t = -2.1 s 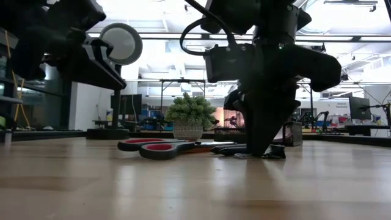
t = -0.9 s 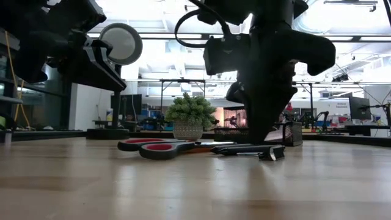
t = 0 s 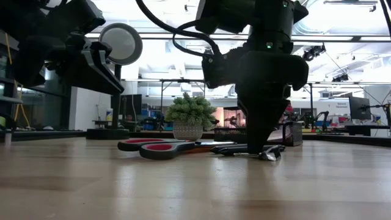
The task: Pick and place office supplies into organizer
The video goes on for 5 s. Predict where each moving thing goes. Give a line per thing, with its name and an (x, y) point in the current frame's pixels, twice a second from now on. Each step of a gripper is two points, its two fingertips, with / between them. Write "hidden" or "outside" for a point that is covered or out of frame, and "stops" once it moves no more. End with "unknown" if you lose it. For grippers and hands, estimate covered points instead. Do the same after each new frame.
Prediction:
black binder clip: (266, 154) (261, 153) (261, 153) (287, 145) (298, 122) (290, 94) (259, 88) (237, 106) (235, 122) (235, 125) hidden
robot's right gripper: (250, 155)/(249, 154) (255, 164)/(255, 162) (257, 164)/(257, 164) (279, 154)/(279, 154) (291, 129)/(291, 129) (288, 90)/(288, 90) (246, 87)/(246, 87) (230, 107)/(230, 107) (230, 121)/(230, 121) (229, 121)/(229, 121) (223, 118)/(225, 117)

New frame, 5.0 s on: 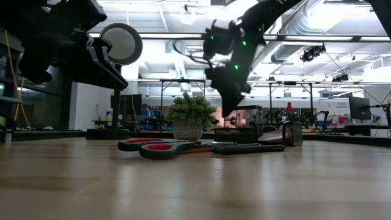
black pen with white logo: (252, 150) (252, 150) (252, 150) (252, 150) (252, 150) (252, 150) (257, 150) (258, 150) (258, 150) (261, 151) (263, 151)
black pen: (238, 147) (238, 147) (238, 147) (239, 147) (241, 147) (242, 146) (251, 144) (257, 146) stops
robot's left gripper: (126, 86)/(124, 88) (122, 92)/(120, 94) stops
robot's right gripper: (223, 118)/(225, 117) (230, 109)/(228, 111) (217, 126)/(212, 125) (212, 140)/(201, 135) (206, 150)/(197, 146) (205, 151)/(199, 149) (204, 152)/(203, 151) (213, 140)/(213, 140) (276, 143)/(271, 143) (283, 149)/(275, 148) (281, 150)/(272, 150)

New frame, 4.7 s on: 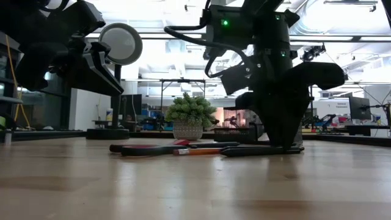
robot's right gripper: (287, 149)/(277, 149) (282, 153)/(273, 153) (285, 164)/(280, 164) (274, 151)/(271, 151) (281, 151)/(281, 151) (277, 139)/(275, 140) (296, 147)/(288, 146) (293, 159)/(287, 157) (289, 150)/(283, 150) (282, 139)/(281, 139) (277, 135)/(274, 135)

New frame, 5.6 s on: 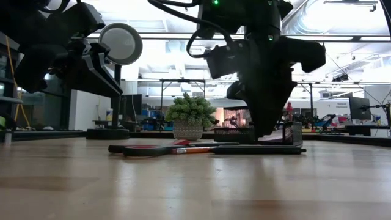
black pen: (257, 147) (256, 147) (256, 147) (254, 147) (254, 147) (254, 147) (255, 147) (257, 147) (260, 146) (261, 134) (254, 98)
robot's right gripper: (265, 136)/(260, 136) (266, 136)/(261, 136) (272, 147)/(267, 146) (267, 146)/(263, 146) (264, 146)/(260, 145) (265, 148)/(261, 148) (273, 163)/(269, 161) (273, 162)/(271, 161) (273, 151)/(271, 150) (273, 144)/(272, 144) (264, 98)/(263, 98)

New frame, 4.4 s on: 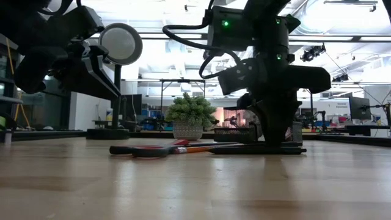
black pen: (264, 145) (255, 103) (255, 91) (256, 81) (257, 70) (258, 68) (261, 75) (258, 90) (258, 97) (255, 105) (244, 122)
robot's right gripper: (273, 149)/(272, 149) (268, 108)/(267, 108) (259, 89)/(258, 89) (268, 83)/(267, 82) (265, 70)/(265, 69) (264, 64)/(263, 63) (268, 69)/(267, 68) (264, 84)/(263, 84) (261, 91)/(260, 90) (263, 94)/(257, 92) (250, 80)/(244, 76)

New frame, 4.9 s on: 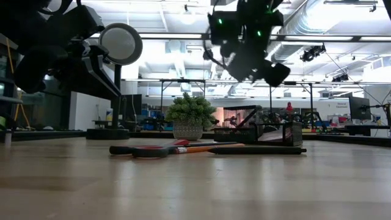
black pen with white logo: (257, 150) (257, 150) (257, 150) (257, 150) (257, 150) (258, 151) (260, 151) (260, 145) (250, 110) (243, 71) (254, 80)
robot's left gripper: (119, 96)/(117, 99) (118, 98)/(115, 100) (118, 98)/(115, 100) (118, 98)/(116, 100) (120, 95)/(118, 96) (113, 102)/(110, 103) (113, 103)/(110, 104) stops
robot's right gripper: (253, 82)/(246, 78) (260, 83)/(256, 84) (295, 122)/(290, 124) (286, 138)/(281, 138) (282, 149)/(277, 149) (275, 147)/(271, 147) (278, 159)/(274, 159) (279, 157)/(278, 157) (261, 107)/(260, 107) (253, 71)/(252, 70) (267, 76)/(266, 75)

